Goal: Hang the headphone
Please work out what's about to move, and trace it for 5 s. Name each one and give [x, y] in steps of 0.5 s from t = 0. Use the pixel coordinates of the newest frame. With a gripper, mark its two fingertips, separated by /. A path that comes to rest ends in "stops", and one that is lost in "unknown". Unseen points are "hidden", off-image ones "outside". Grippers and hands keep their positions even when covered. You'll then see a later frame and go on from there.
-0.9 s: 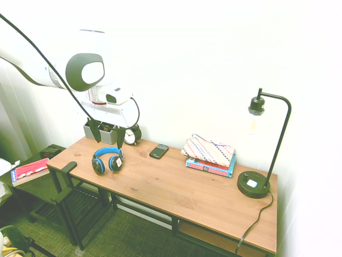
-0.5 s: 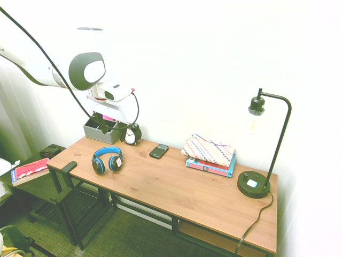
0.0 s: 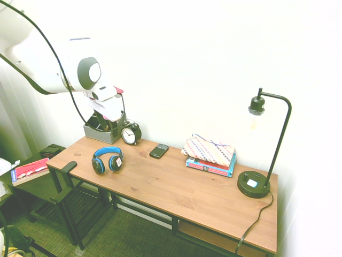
blue and black headphones: [107, 160] [107, 160] [107, 160] [107, 160] [107, 161] [100, 156] [92, 151] [70, 160] [52, 188] [54, 201] [57, 205]
gripper: [115, 135]/[105, 128] [110, 142]/[101, 134] [109, 149]/[100, 142] [110, 153]/[102, 146] [107, 151]/[103, 148] [104, 152]/[104, 151] [96, 140]/[96, 140] [57, 144]/[57, 144] [32, 176]/[32, 176] [39, 190]/[39, 190] [40, 193]/[40, 193]

